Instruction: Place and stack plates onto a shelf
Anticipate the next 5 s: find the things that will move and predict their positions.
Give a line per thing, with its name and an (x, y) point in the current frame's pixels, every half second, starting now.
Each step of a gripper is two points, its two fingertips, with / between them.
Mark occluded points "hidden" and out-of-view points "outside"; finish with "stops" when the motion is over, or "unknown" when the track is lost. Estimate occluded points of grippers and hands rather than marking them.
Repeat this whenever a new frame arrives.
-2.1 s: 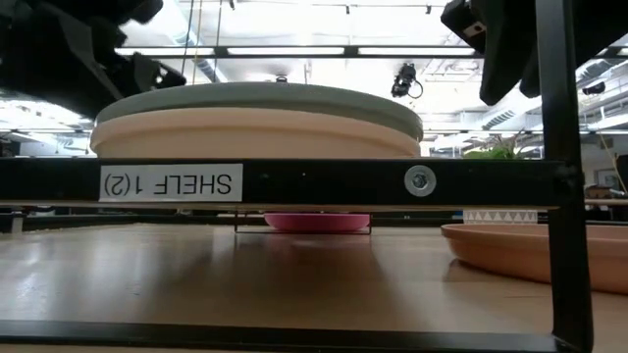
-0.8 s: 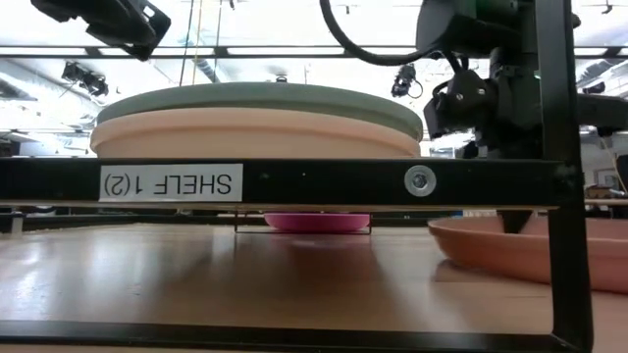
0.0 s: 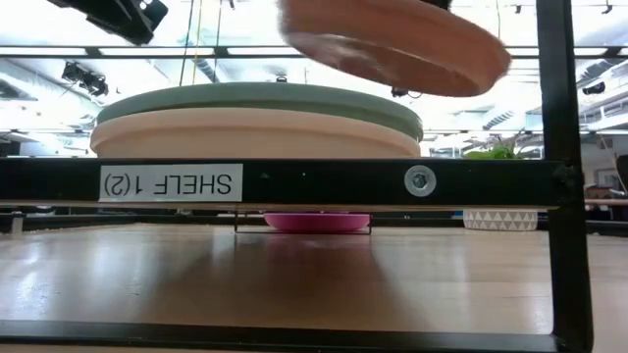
terracotta plate: (394, 45) (287, 102) (266, 102) stops
beige plate: hidden hidden hidden hidden hidden hidden hidden hidden (493, 88) (334, 51) (280, 97)
robot's left gripper: (148, 40)/(129, 28) (146, 31)/(127, 18) (145, 32)/(126, 18) (133, 66)/(113, 53) (143, 48)/(122, 34) (142, 48)/(121, 35) (141, 49)/(120, 36) (143, 50)/(122, 37) (155, 34)/(137, 20) outside outside
robot's right gripper: (385, 81)/(385, 81) (308, 104)/(309, 106) (328, 68)/(326, 77) (376, 94)/(369, 101) (407, 67)/(399, 77) outside outside outside (448, 88)/(447, 88) (326, 93)/(326, 94) (320, 88)/(320, 98)

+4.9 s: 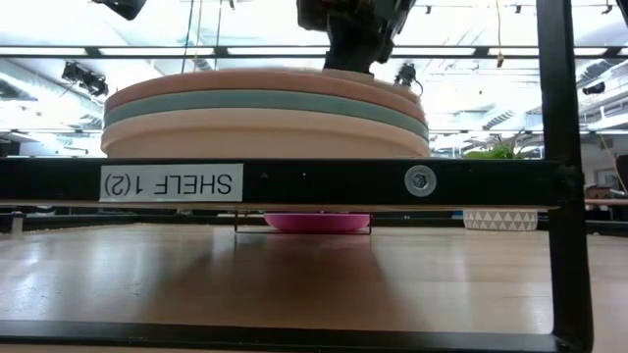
pink plate: (317, 221) (317, 221) (317, 221) (317, 221) (317, 221) (317, 220) (319, 220) (320, 219) (375, 221) (406, 222) (431, 217)
robot's left gripper: outside (152, 7)/outside (172, 22)/(157, 11) (162, 39)/(148, 31) (173, 26)/(161, 19) (212, 78)/(206, 75) (217, 85)/(210, 82) (181, 57)/(166, 50) (164, 65)/(149, 57) (155, 72)/(139, 62) (157, 69)/(142, 59)
robot's right gripper: (319, 97)/(319, 105) (349, 94)/(348, 104) (387, 61)/(386, 68) (422, 48)/(421, 53) (461, 118)/(461, 120) (434, 175)/(436, 175) (381, 175)/(385, 178) (353, 214)/(356, 216) (399, 219)/(403, 221) (452, 183)/(450, 183) (444, 219)/(439, 208)

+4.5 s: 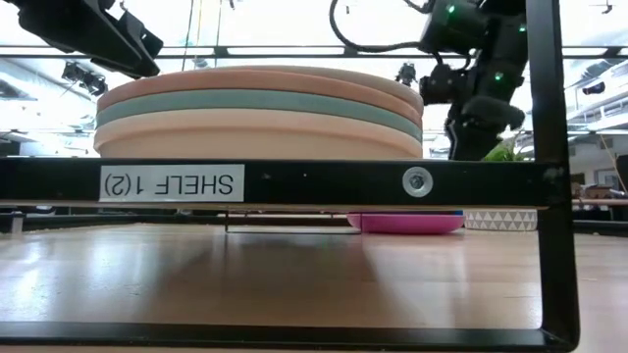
pink plate: (406, 222) (431, 217) (456, 212) (465, 176) (395, 106) hidden hidden hidden hidden hidden hidden
robot's left gripper: (155, 72)/(139, 62) (157, 69)/(142, 59) (157, 70)/(141, 61) (153, 70)/(137, 58) (166, 97)/(159, 86) (162, 82)/(154, 73) (166, 78)/(156, 71) (154, 91)/(144, 84) (147, 78)/(138, 69) (143, 56)/(131, 47) (123, 60)/(106, 48)
robot's right gripper: (452, 183)/(450, 183) (444, 219)/(439, 208) (454, 236)/(451, 231) (511, 184)/(511, 184) (455, 92)/(454, 92) (345, 117)/(343, 117) (335, 106)/(329, 105) (389, 113)/(385, 115) (446, 105)/(442, 111) (484, 120)/(481, 127) (486, 84)/(482, 94)

